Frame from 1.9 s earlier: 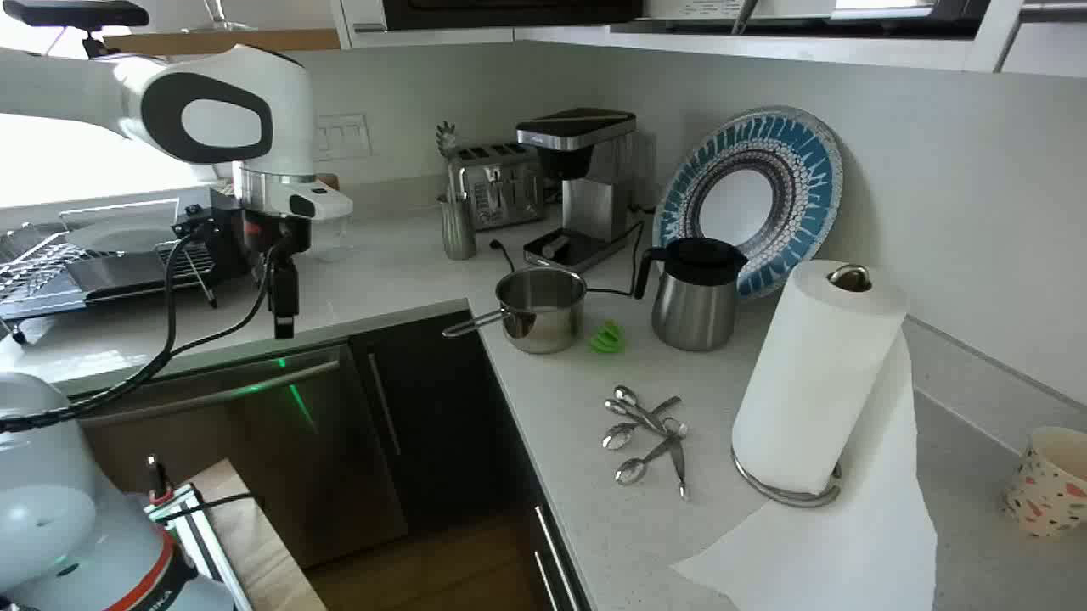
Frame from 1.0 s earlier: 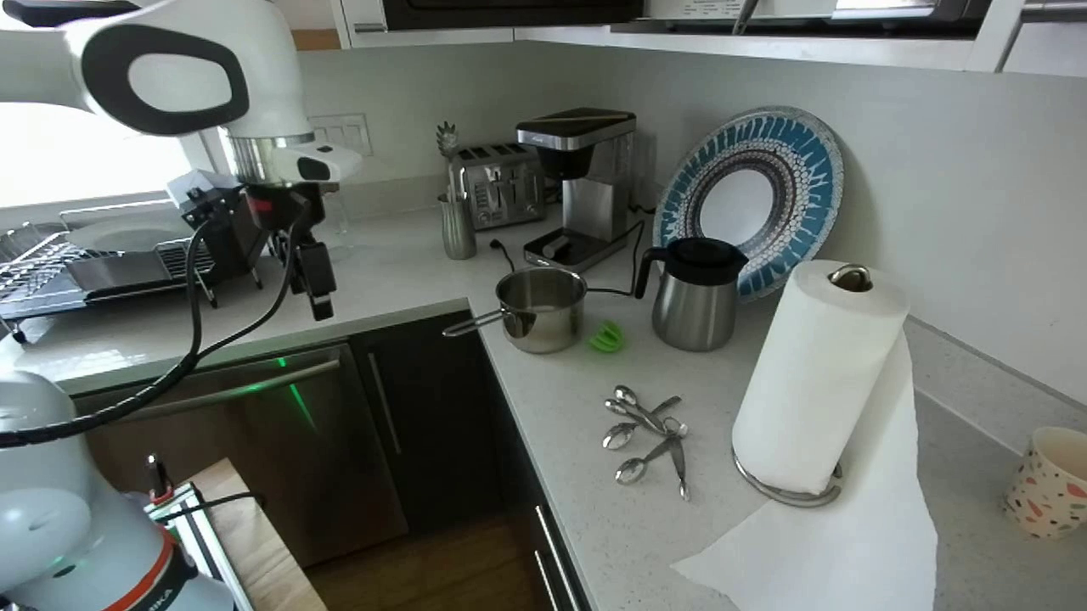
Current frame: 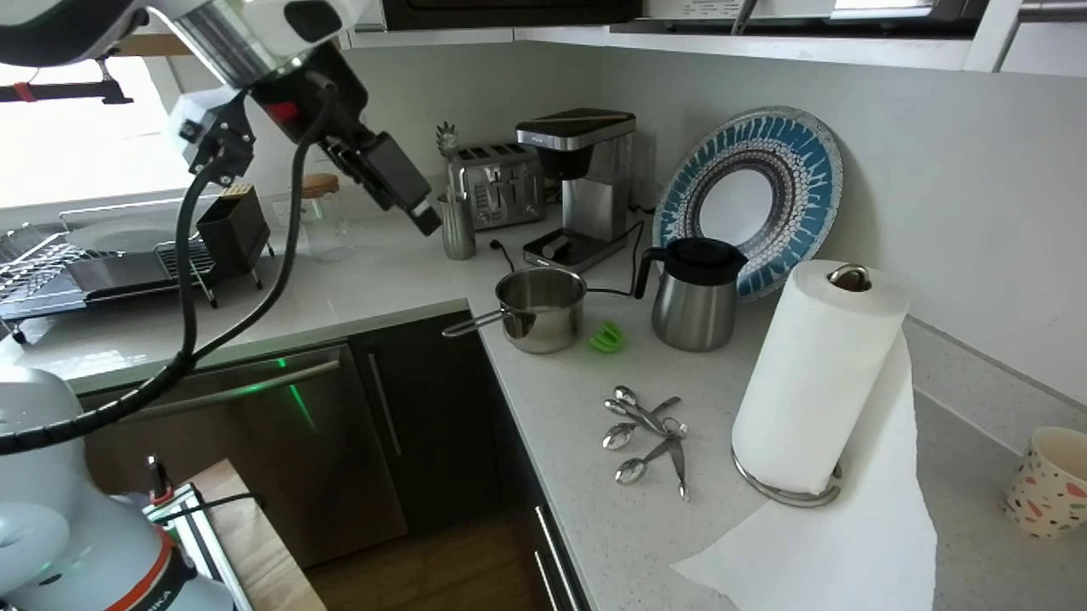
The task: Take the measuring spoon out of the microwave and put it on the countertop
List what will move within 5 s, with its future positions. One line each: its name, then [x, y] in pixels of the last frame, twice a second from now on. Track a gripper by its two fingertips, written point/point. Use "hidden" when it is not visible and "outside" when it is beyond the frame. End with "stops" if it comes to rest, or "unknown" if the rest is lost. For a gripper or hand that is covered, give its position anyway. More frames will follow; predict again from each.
gripper: [435, 234]/[396, 212] [519, 134]/[471, 126] [552, 97]/[503, 90] [654, 6]/[595, 9] outside/[612, 2] outside outside outside/[726, 2] outside/[724, 8] [777, 13]/[727, 21] [767, 11]/[751, 13]

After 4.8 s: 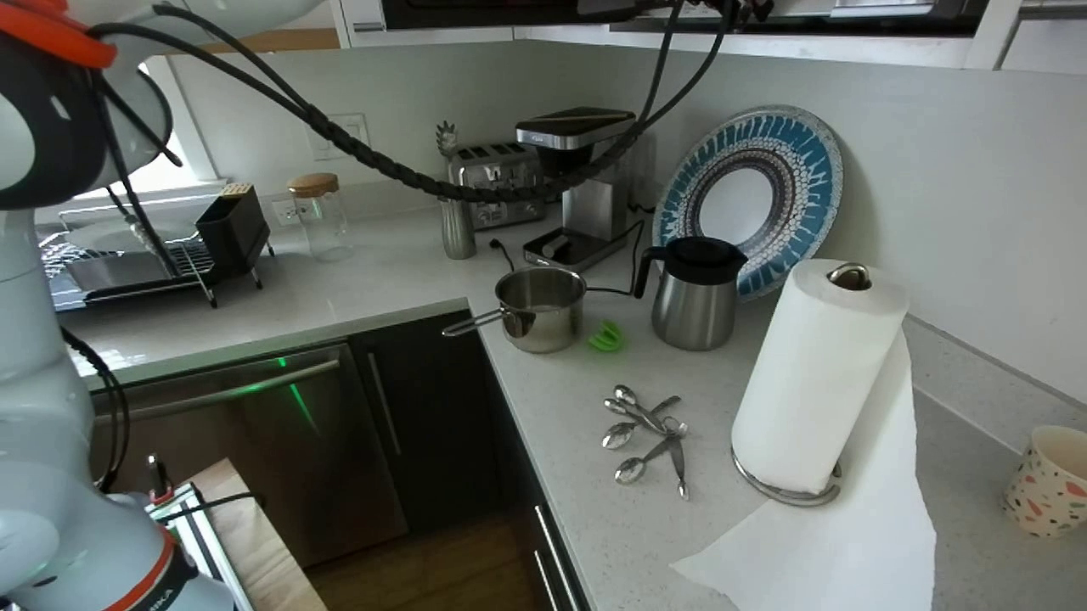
metal measuring spoon: [746, 7] hidden hidden [618, 95] [619, 123] [621, 204] [616, 346] [630, 377] [655, 350] [685, 339] [696, 340]
gripper: [771, 13]/[741, 17] [759, 3]/[745, 5] outside [618, 108]/[605, 104] [585, 149]/[574, 143] [585, 250]/[576, 241] [574, 384]/[568, 372] [597, 410]/[591, 398] [628, 379]/[620, 369] [644, 371]/[636, 362] [667, 379]/[658, 370]

